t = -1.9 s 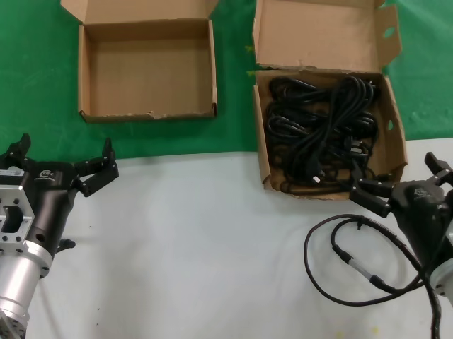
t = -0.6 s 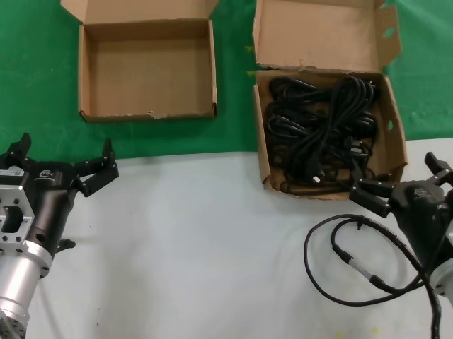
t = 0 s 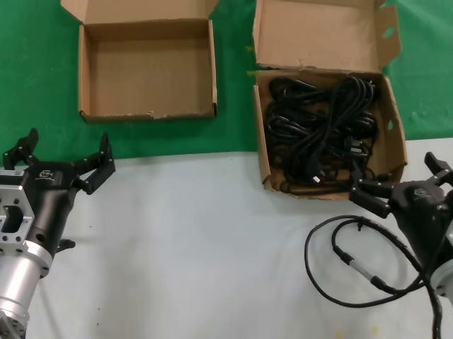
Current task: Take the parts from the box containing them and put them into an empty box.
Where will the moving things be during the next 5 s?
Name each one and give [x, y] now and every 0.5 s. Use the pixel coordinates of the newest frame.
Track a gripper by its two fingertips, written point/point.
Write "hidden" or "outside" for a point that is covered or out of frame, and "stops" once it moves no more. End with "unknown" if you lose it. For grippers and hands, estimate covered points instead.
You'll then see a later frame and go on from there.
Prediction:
bundled black power cord: [328, 130] [328, 130] [328, 130] [328, 130] [328, 130] [328, 130] [328, 126] [327, 122] [325, 93] [248, 66] [188, 56]
left gripper: [34, 130]/[105, 135] [50, 125]/[95, 128] [66, 124]/[82, 124] [69, 124]/[78, 124] stops
right gripper: [355, 162]/[429, 154] [347, 159]/[419, 109] [340, 183]/[362, 105] [329, 167]/[343, 111] [321, 152]/[330, 118] [320, 139]/[326, 125] [322, 134]/[327, 123] [323, 130]/[327, 120] [324, 101]/[327, 93] [246, 74]/[248, 65] [186, 61]/[189, 53]

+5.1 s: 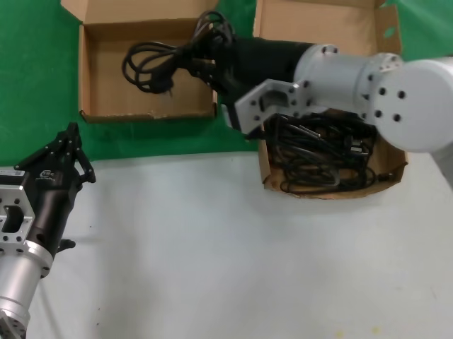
bundled black power cord: [178, 54] [162, 54] [158, 70] stops
left gripper: [71, 124]/[76, 124] [71, 124]/[76, 124] [71, 124]/[76, 124] [71, 124]/[76, 124] [70, 124]/[77, 124] [57, 127]/[84, 129] [41, 132]/[92, 134] [26, 137]/[100, 140] [20, 140]/[101, 143] [18, 143]/[100, 145] [17, 143]/[100, 145]
right gripper: [176, 59]/[179, 51] [171, 52]/[175, 34] [191, 46]/[199, 6] [249, 36]/[283, 0] [275, 45]/[321, 0] [282, 64]/[337, 13] [289, 85]/[354, 32] [296, 106]/[370, 50] [318, 128]/[393, 90] [344, 151]/[419, 135] [349, 155]/[424, 144]

